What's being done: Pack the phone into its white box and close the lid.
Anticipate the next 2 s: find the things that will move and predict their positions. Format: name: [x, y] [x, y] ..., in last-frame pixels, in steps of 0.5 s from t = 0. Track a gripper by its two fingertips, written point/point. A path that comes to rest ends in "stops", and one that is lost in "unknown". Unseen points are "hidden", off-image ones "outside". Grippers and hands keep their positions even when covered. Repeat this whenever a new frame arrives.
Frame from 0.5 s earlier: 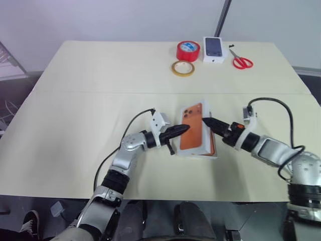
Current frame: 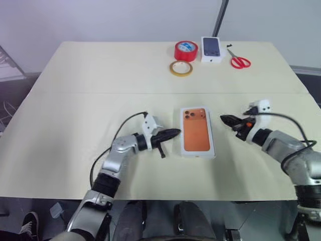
white box lid with orange phone picture: [197, 132] [200, 133] [205, 133] [204, 134] [204, 135]
left gripper: [181, 130]/[180, 132] [182, 136]/[181, 138] [190, 131]/[189, 132] [193, 125]/[192, 127] [197, 120]/[195, 122]
right gripper: [220, 116]/[221, 118] [214, 127]/[214, 129] [219, 130]/[219, 132] [213, 132]/[214, 134] [208, 134]/[209, 136]

